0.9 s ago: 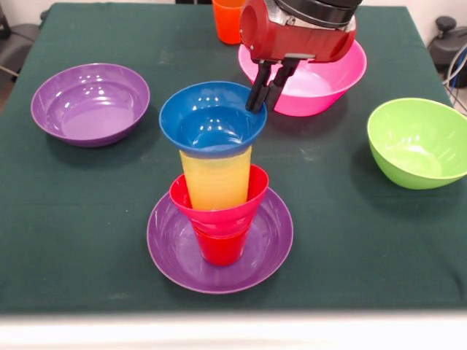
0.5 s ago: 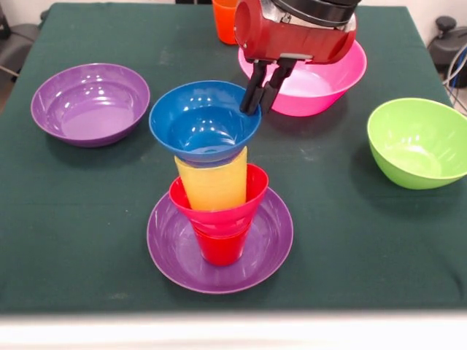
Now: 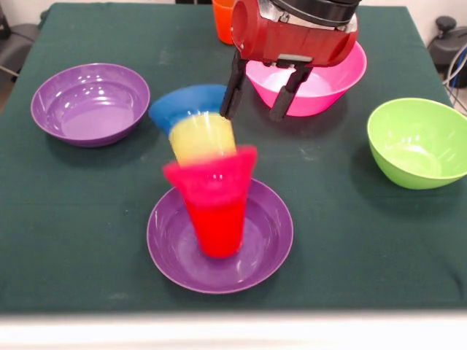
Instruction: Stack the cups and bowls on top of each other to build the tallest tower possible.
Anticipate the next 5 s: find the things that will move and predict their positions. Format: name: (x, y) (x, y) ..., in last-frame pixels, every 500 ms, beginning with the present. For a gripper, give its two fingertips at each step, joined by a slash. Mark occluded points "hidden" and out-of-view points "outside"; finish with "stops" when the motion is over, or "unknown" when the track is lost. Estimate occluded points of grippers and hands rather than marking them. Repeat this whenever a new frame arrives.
small blue bowl: (193, 113) (206, 78) (200, 85) stops
yellow cup: (204, 149) (201, 118) (208, 119) stops
small pinkish-red bowl: (212, 176) (199, 137) (209, 137) stops
red cup: (216, 220) (210, 219) (199, 216) (207, 210) (208, 211) (202, 215) (209, 212) (202, 225) (201, 229) stops
robot gripper: (225, 117)/(275, 120) (226, 125)/(276, 126) (230, 133)/(281, 132) (225, 157)/(276, 157) (208, 204)/(255, 201) (213, 206)/(255, 203) (225, 185)/(257, 183) (231, 171)/(243, 170) (225, 169)/(249, 167) (219, 170)/(252, 168) (223, 171)/(242, 170)

